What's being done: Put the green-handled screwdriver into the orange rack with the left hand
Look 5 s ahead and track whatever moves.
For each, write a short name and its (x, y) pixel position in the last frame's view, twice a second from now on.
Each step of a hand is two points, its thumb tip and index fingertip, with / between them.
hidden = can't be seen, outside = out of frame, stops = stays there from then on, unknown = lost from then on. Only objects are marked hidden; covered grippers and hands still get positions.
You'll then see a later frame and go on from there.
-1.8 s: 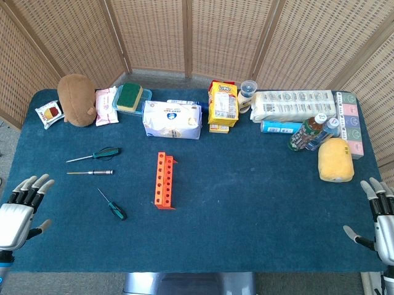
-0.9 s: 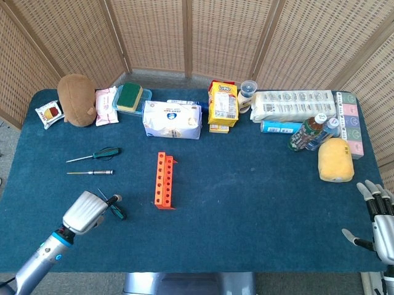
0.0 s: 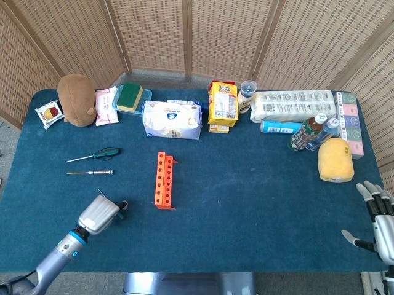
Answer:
small green-handled screwdriver: (113, 205) (113, 205) (113, 205) (116, 203) (114, 200) (114, 202) (114, 203) (116, 199) (128, 198) (137, 199) (142, 200)
left robot hand: (117, 217)/(127, 205) (119, 217)/(128, 206) (121, 216)/(128, 211) (121, 216)/(126, 214) (117, 215)/(123, 212) (115, 219)/(121, 213) (111, 217)/(114, 206) (114, 207)/(114, 195) (128, 205)/(126, 192) (137, 205)/(134, 193) (142, 206)/(139, 193)

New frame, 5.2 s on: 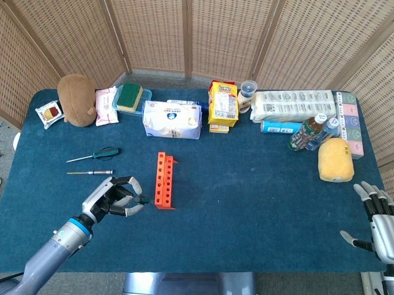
small green-handled screwdriver: (143, 200) (145, 199) (147, 198) (150, 200) (151, 198) (152, 197) (153, 198) (154, 199) (155, 200) stops
left robot hand: (143, 205)/(140, 193) (145, 204)/(143, 192) (147, 202)/(145, 191) (150, 205)/(148, 193) (152, 203)/(150, 191) (153, 202)/(151, 191) (154, 202)/(152, 191) (154, 204)/(153, 193) (153, 206)/(152, 191) (148, 207)/(149, 183) (111, 205)/(110, 164)

